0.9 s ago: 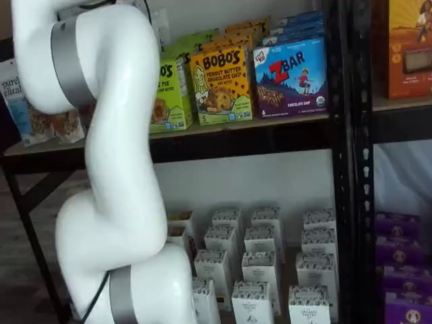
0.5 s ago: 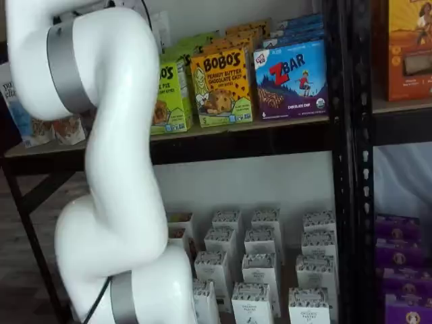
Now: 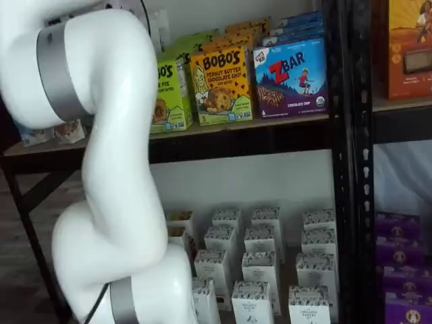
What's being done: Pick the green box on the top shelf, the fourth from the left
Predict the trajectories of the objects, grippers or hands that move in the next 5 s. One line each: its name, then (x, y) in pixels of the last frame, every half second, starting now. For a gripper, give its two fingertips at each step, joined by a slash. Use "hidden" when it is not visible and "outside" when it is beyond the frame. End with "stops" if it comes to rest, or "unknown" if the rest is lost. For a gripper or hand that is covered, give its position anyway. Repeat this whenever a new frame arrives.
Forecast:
robot gripper: (116, 62)/(119, 51) (119, 63)/(123, 52) (123, 63)/(127, 53) (128, 63)/(131, 52) (133, 62)/(136, 51) (138, 61)/(141, 52) (142, 64)/(146, 55) (146, 69)/(150, 60) (149, 73)/(152, 65) stops

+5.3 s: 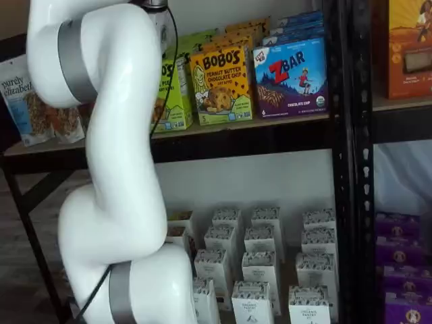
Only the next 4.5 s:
green Bobo's apple pie box: (163, 95) (163, 95) (163, 94) (163, 93) (163, 93) (163, 93) (158, 91) (153, 89) (147, 88) (146, 90)
robot gripper: (150, 76)/(153, 67) (150, 76)/(153, 68) (151, 75)/(153, 69) (151, 74)/(153, 69) (151, 74)/(153, 69) (151, 74)/(153, 69) (146, 71)/(148, 65) (140, 69)/(142, 63) (133, 66)/(136, 61) (130, 69)/(133, 63)

